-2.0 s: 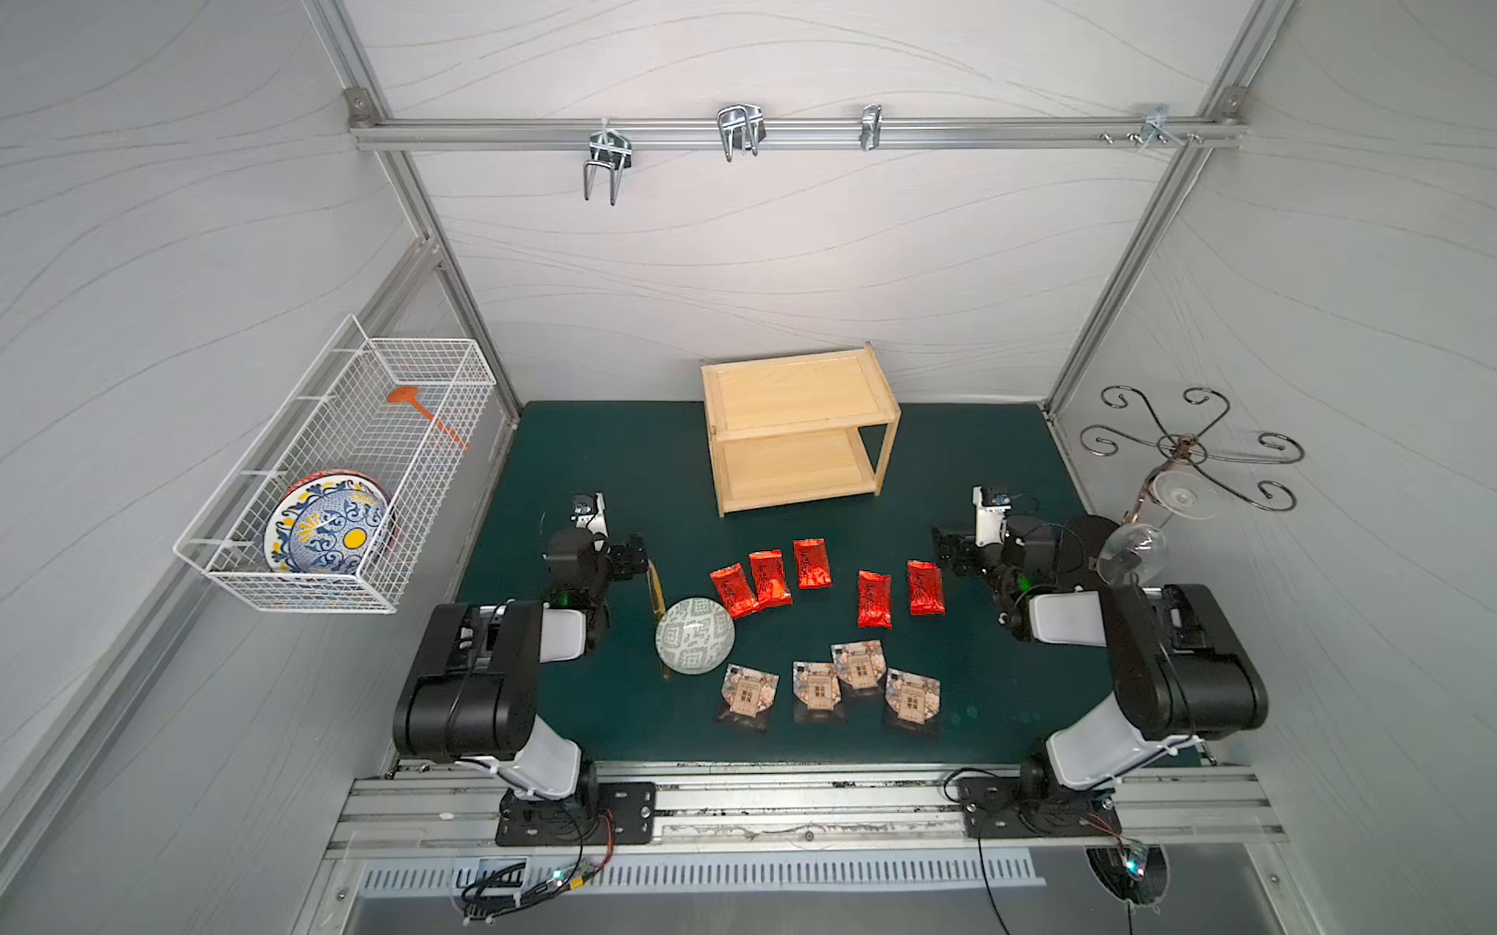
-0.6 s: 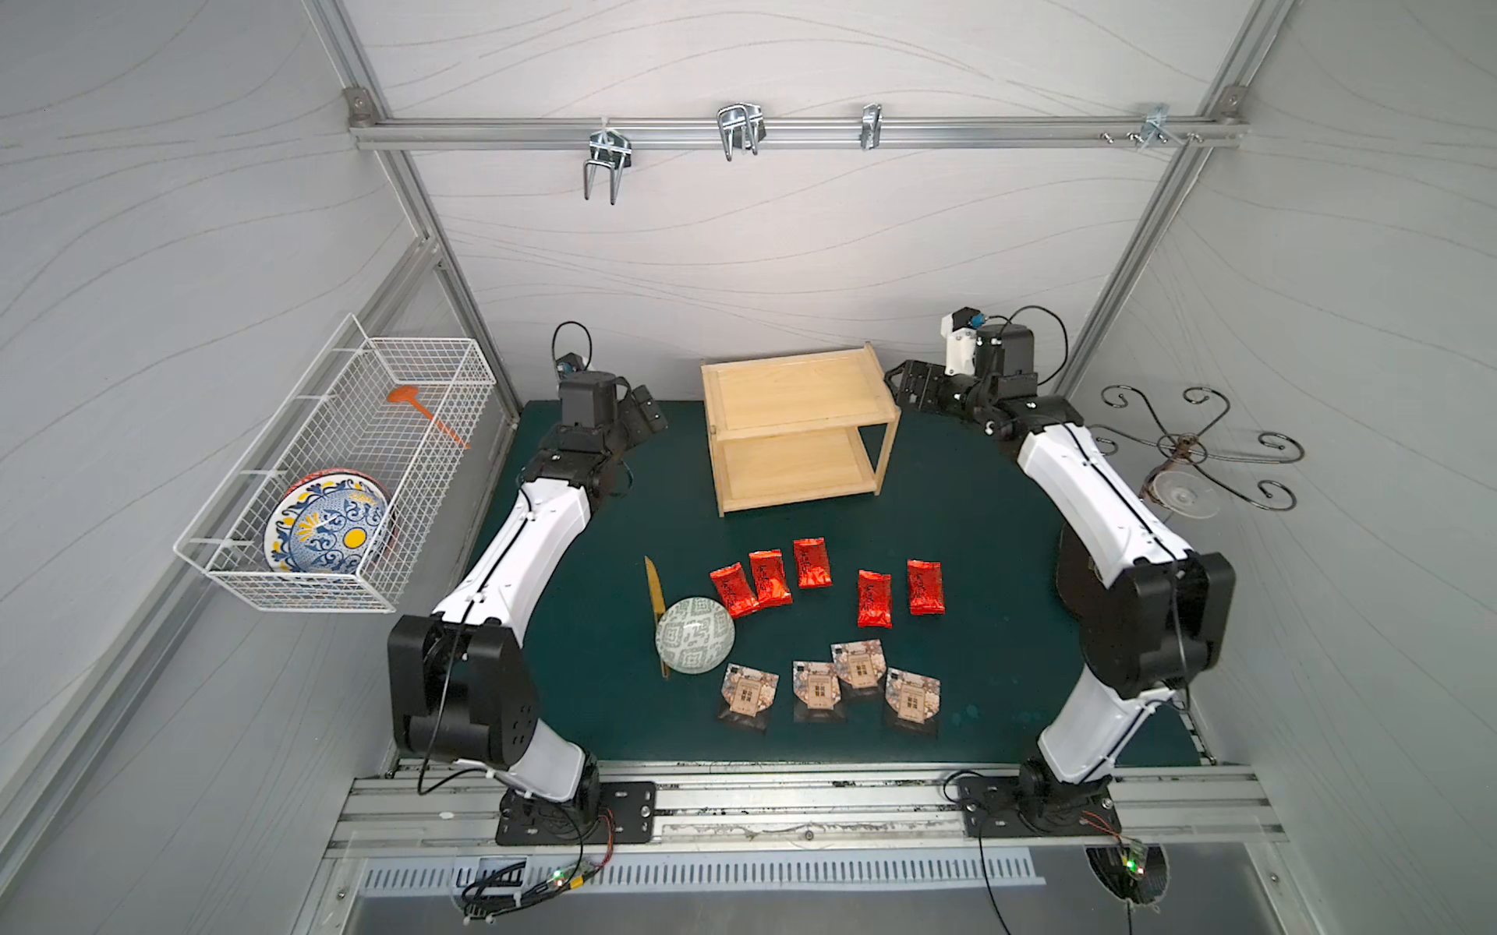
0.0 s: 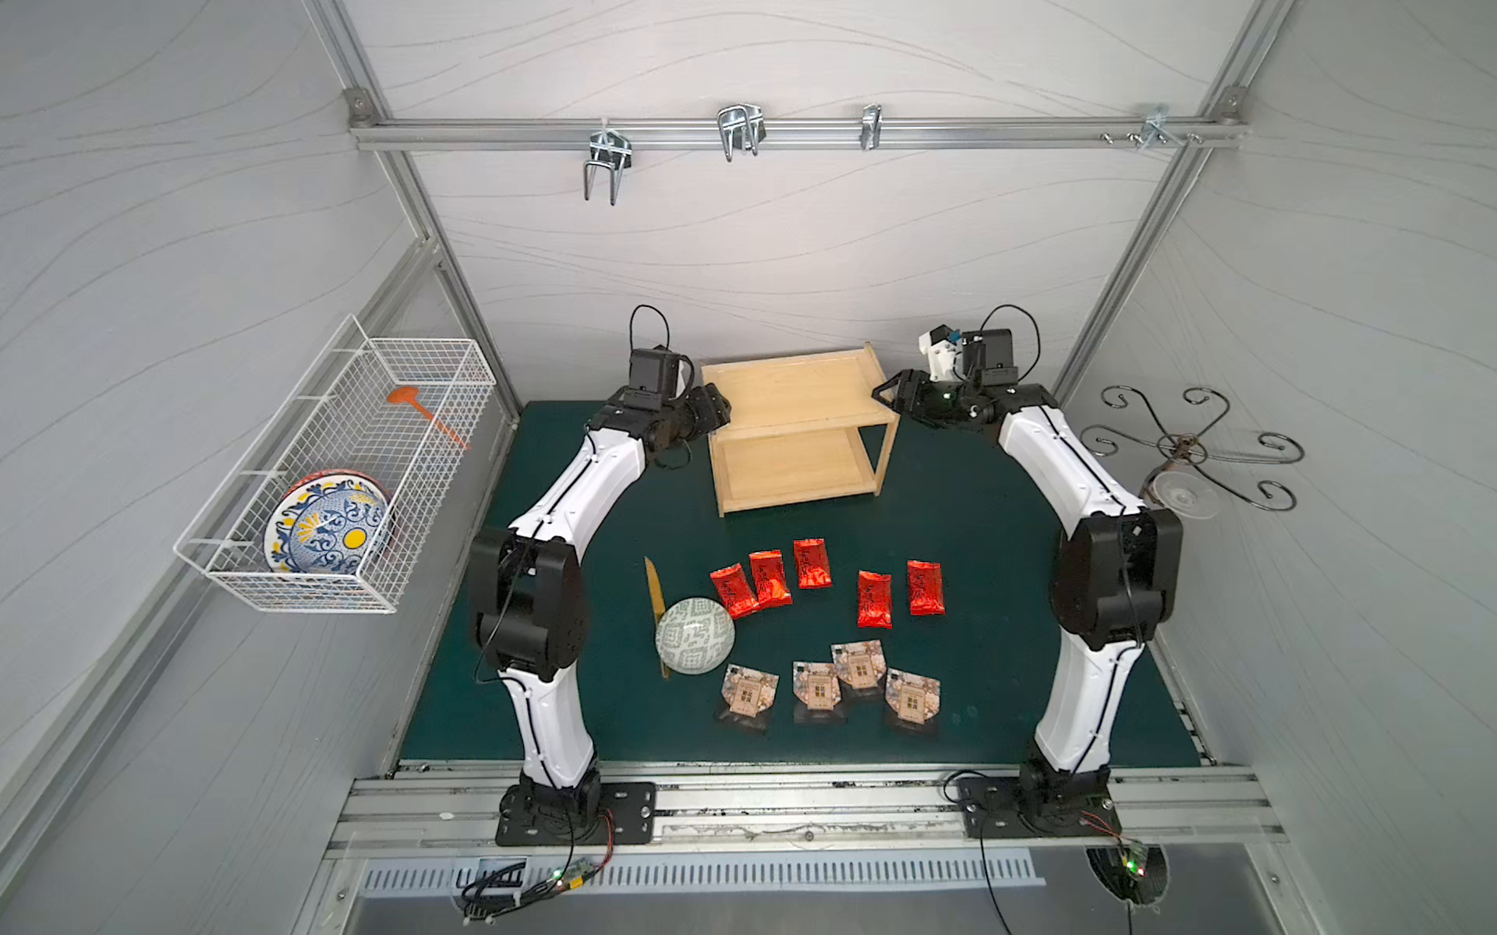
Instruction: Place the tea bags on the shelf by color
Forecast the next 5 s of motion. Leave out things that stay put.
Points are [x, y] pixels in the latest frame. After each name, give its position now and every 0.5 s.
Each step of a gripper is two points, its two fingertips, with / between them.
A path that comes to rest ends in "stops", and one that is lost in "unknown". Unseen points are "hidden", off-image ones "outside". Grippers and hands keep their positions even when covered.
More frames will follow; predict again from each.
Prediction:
wooden two-tier shelf: [800, 430] [809, 435] [823, 437] [837, 439] stops
red tea bag: [924, 587] [924, 587] [924, 587] [924, 587] [924, 587] [924, 587] [924, 587] [924, 587] [924, 587] [937, 574] [944, 444]
left gripper: [718, 390]/[727, 421] [737, 393]/[746, 421] [752, 396]/[760, 425] [767, 400]/[774, 430] [742, 439]/[748, 474] [721, 483]/[726, 522] [721, 503]/[723, 545] [723, 507]/[725, 547] [723, 507]/[725, 547] [718, 503]/[721, 545] [720, 487]/[723, 532]
right gripper: [875, 388]/[884, 404] [884, 402]/[894, 416] [898, 408]/[908, 424] [912, 414]/[922, 432] [929, 473]/[931, 504] [927, 531]/[924, 571] [915, 554]/[915, 589] [906, 552]/[906, 587] [905, 556]/[907, 587] [918, 545]/[921, 578] [928, 416]/[928, 455]

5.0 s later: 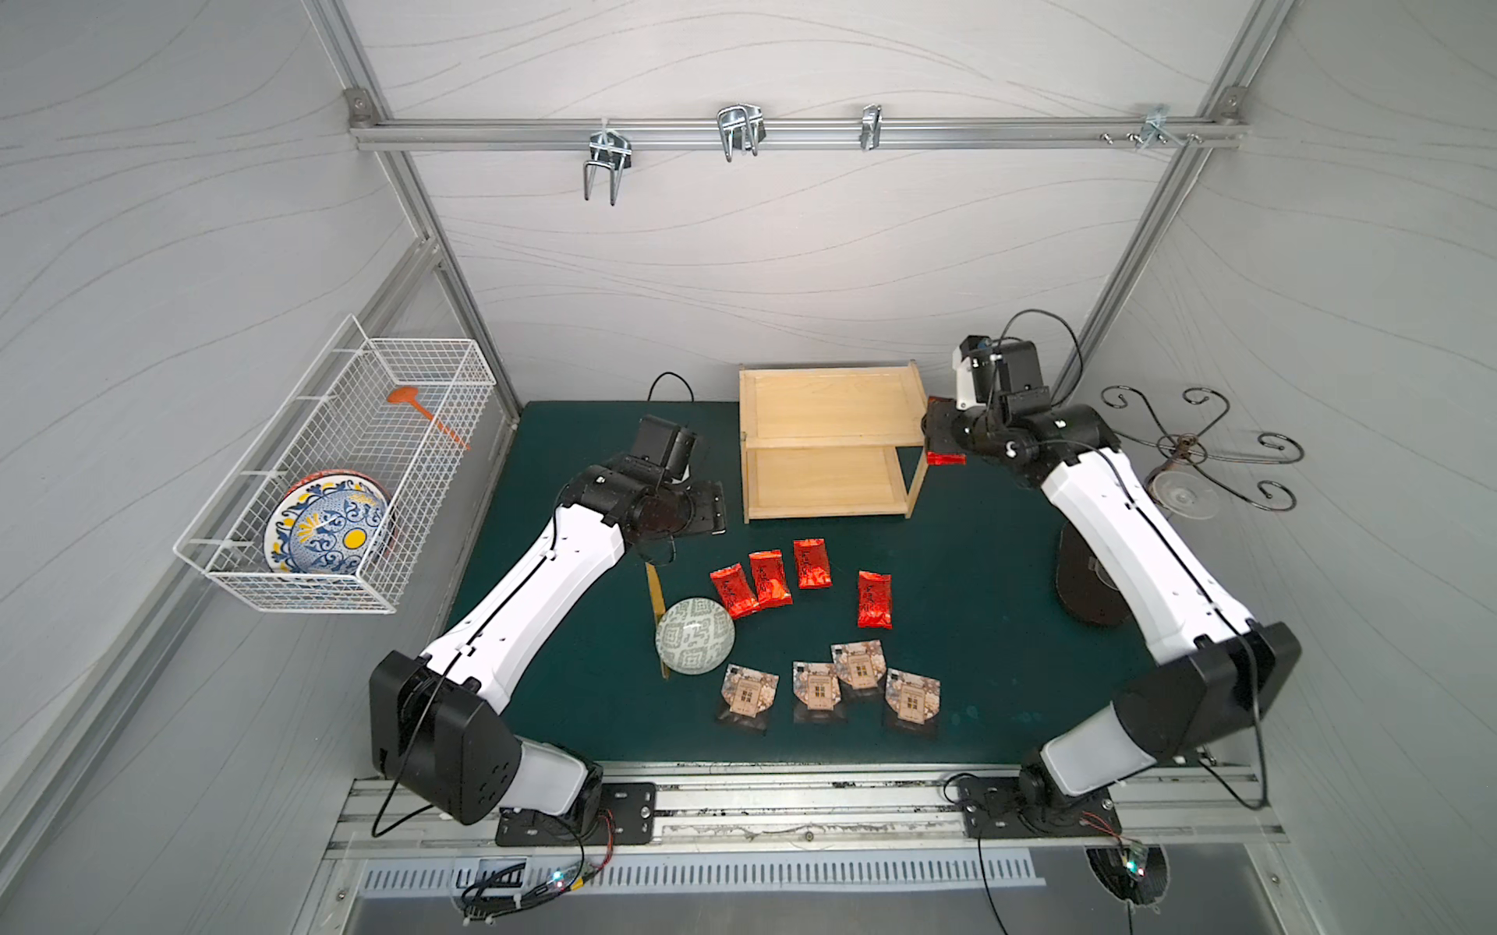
red tea bag: [945, 435] [917, 416] [907, 407] stops
red tea bag: [875, 598] [875, 598] [875, 598] [875, 598] [875, 598] [875, 598] [875, 598] [875, 598] [877, 598] [880, 593] [885, 535]
left gripper: [721, 486]/[723, 531] [724, 483]/[726, 527] [725, 480]/[729, 524] [725, 479]/[728, 524] [719, 489]/[721, 536] [707, 516]/[709, 563] [702, 530]/[704, 576] [702, 533]/[704, 577] [702, 533]/[704, 577] [702, 532]/[705, 576] [709, 519]/[711, 563]
right gripper: [929, 407]/[929, 446] [899, 389]/[902, 429] [891, 383]/[895, 423] [889, 383]/[892, 423] [903, 379]/[905, 421] [895, 469]/[897, 513] [869, 550]/[872, 590] [860, 566]/[863, 601] [856, 575]/[861, 608] [858, 569]/[862, 603] [869, 509]/[871, 552]

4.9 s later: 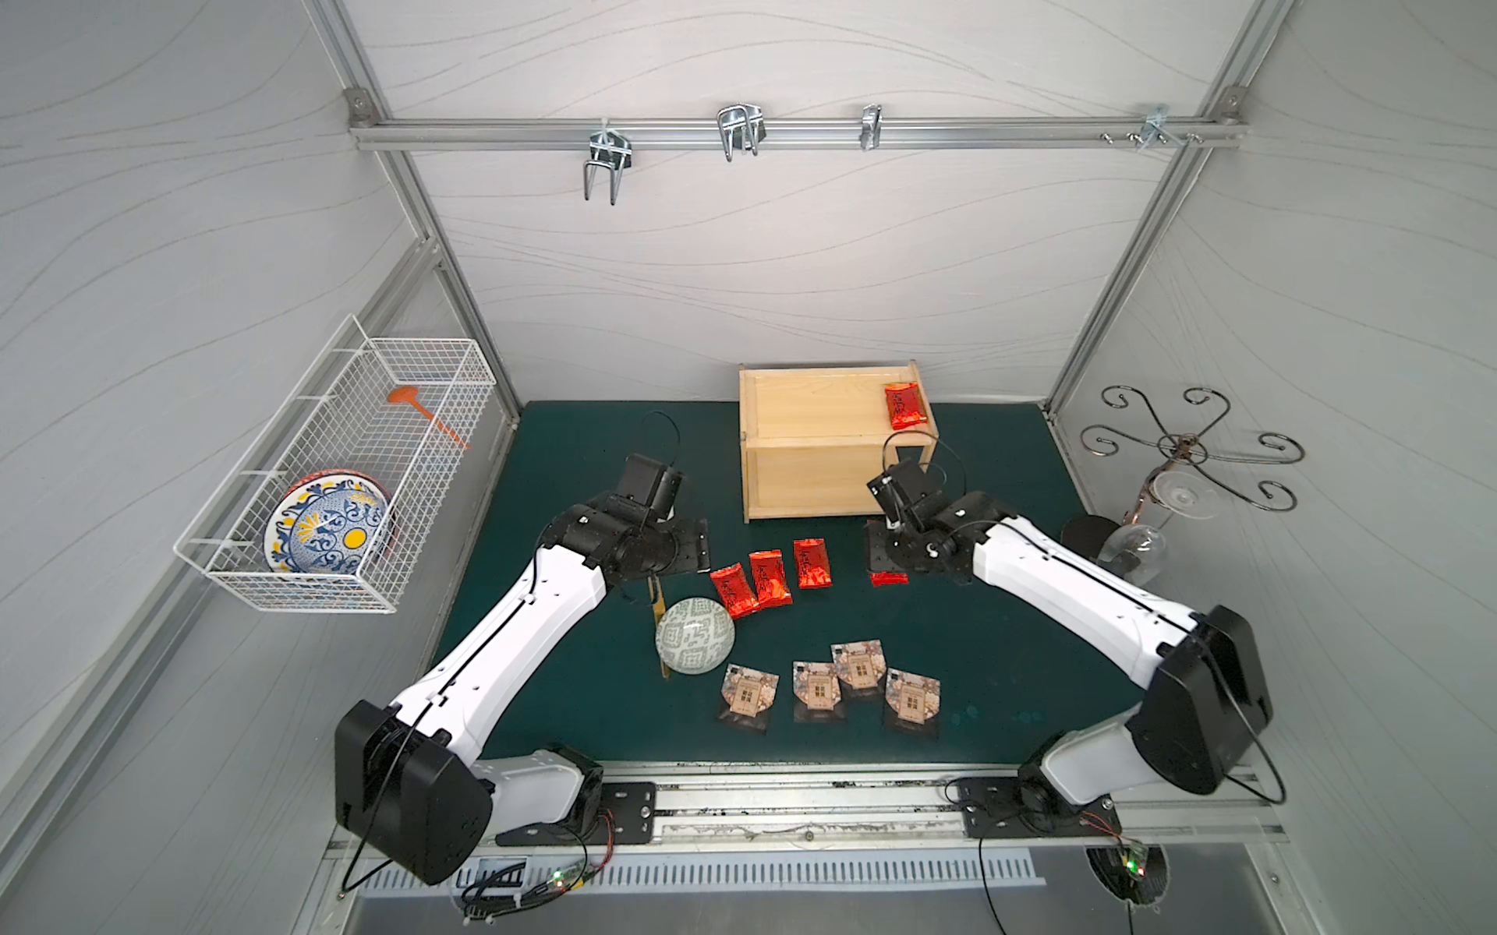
red tea bag: [887, 554] [878, 452] [874, 434] [870, 416] [868, 404] stops
left gripper: [706, 524]/[709, 568] [722, 500]/[724, 544] [725, 499]/[728, 543] [728, 498]/[732, 541] [729, 497]/[734, 540] [726, 496]/[731, 540] [717, 509]/[722, 554] [714, 524]/[718, 566] stops
right gripper: [870, 526]/[872, 568] [861, 433]/[864, 479] [856, 416]/[858, 459] [850, 398]/[853, 439] [848, 385]/[850, 426] [852, 384]/[854, 427] [844, 446]/[846, 490] [808, 520]/[813, 558] [796, 532]/[803, 567] [795, 535]/[802, 570] [811, 535]/[815, 573]

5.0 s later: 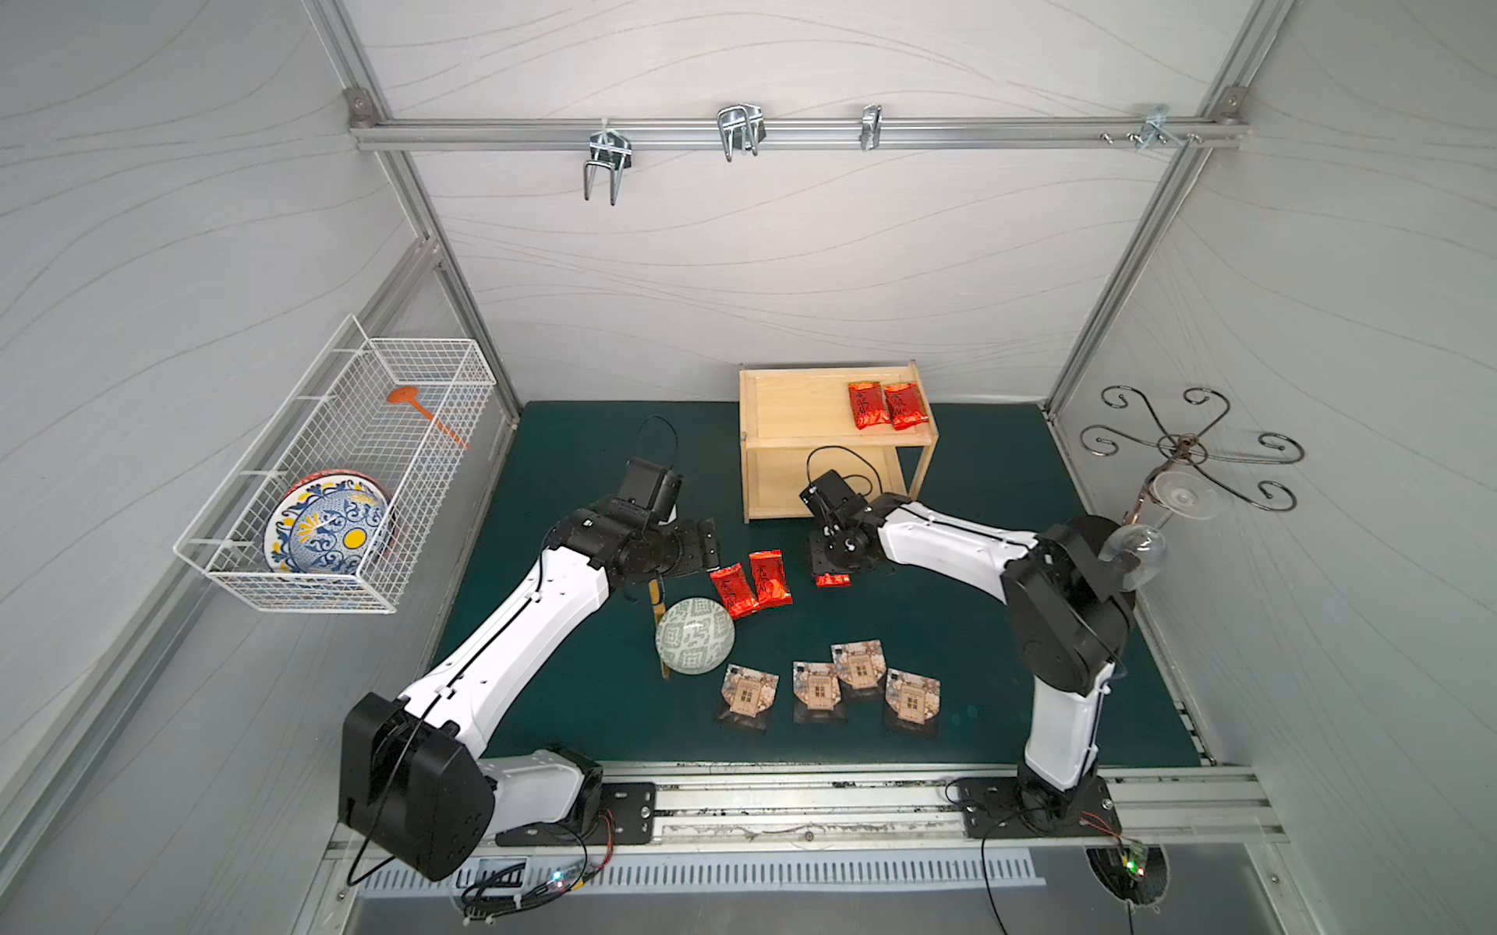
red tea bag: [830, 559] [837, 477] [823, 407] stops
right gripper: [812, 535]/[816, 573] [826, 463]/[828, 505] [809, 390]/[812, 435] [812, 376]/[814, 418] [808, 383]/[812, 425] [809, 383]/[814, 425] [809, 381]/[813, 423] [808, 380]/[811, 422] [796, 461]/[807, 505] [798, 524]/[805, 566] [748, 556]/[758, 598]

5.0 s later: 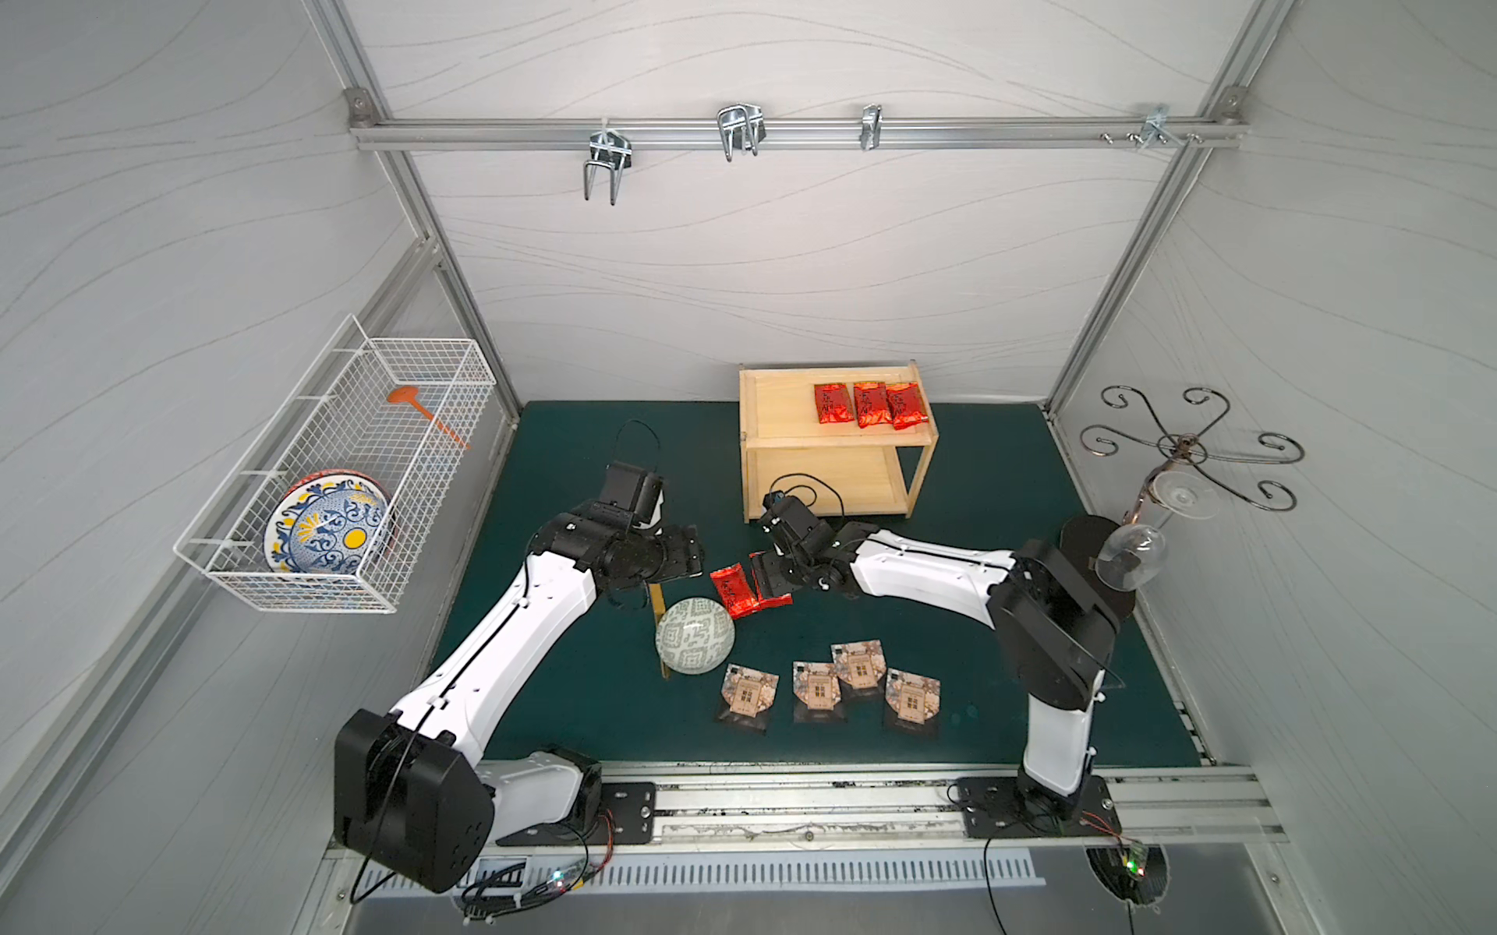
red tea bag: [770, 580] [770, 580] [772, 580] [781, 580] [809, 559] [814, 463] [804, 415] stops
right gripper: [748, 556]/[758, 598] [746, 563]/[758, 601] [751, 566]/[763, 603] [763, 566]/[774, 605] [798, 552]/[807, 594] [799, 460]/[807, 500] [789, 408]/[794, 450] [779, 395]/[783, 435] [775, 391]/[779, 432] [779, 411]/[788, 453] [791, 547]/[791, 584]

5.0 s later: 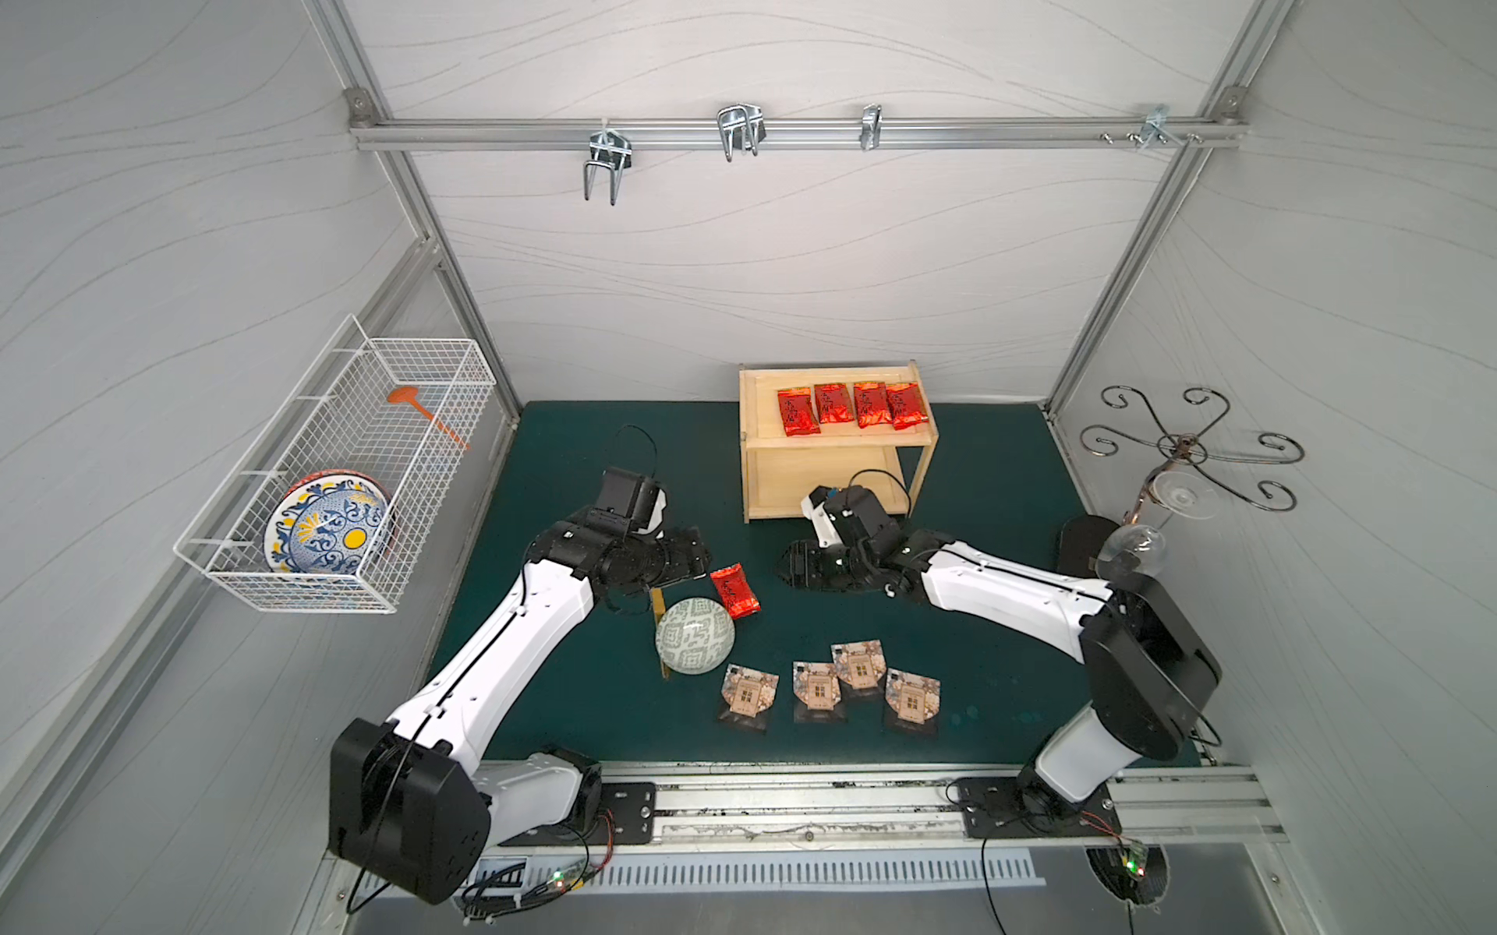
red tea bag: [734, 591] [734, 591] [734, 591] [737, 590] [742, 588] [760, 568] [791, 545] [791, 435] [781, 400] [771, 393] [765, 393]
left gripper: [702, 533]/[709, 570] [704, 519]/[713, 549] [705, 518]/[714, 548] [701, 519]/[710, 550] [698, 521]/[707, 551] [695, 519]/[704, 552] [695, 496]/[704, 524] stops
right gripper: [791, 547]/[791, 584] [774, 580]/[779, 601] [764, 593]/[770, 610] [757, 599]/[761, 610] [759, 602]/[762, 610] [777, 587]/[779, 594] [809, 566]/[812, 573] [807, 456]/[809, 463] [795, 421]/[798, 428] [783, 411]/[785, 418] [777, 411]/[779, 418]

